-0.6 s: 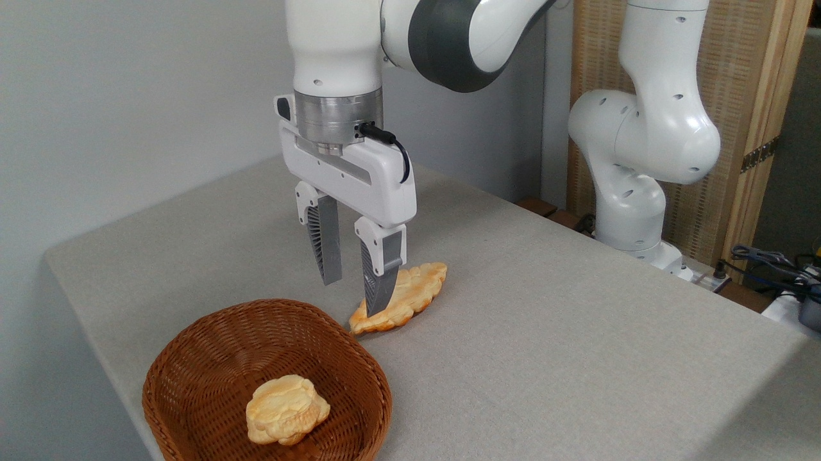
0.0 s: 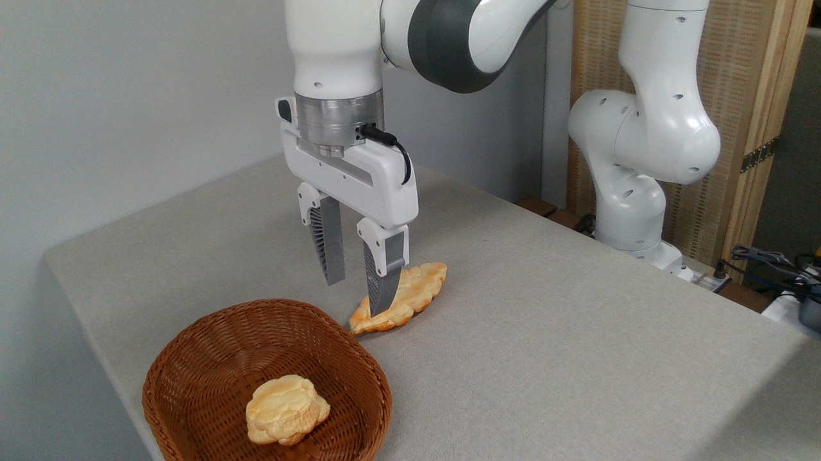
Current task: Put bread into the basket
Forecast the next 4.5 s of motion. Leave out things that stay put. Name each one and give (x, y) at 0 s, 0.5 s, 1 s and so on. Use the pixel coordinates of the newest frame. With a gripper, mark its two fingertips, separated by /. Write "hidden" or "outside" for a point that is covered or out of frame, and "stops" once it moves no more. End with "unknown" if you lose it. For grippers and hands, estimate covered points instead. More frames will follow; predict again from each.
long golden bread: (399, 297) (399, 297) (399, 297) (397, 297) (396, 296) (390, 291) (367, 268) (329, 286) (282, 330) (234, 375)
robot gripper: (336, 282)/(378, 314) (352, 282)/(392, 314) (365, 282)/(403, 314) (369, 285)/(403, 314) (374, 287)/(403, 314) (373, 285)/(398, 309) (351, 261)/(376, 284) (316, 265)/(342, 292) (271, 288)/(301, 322) (226, 312)/(260, 351)

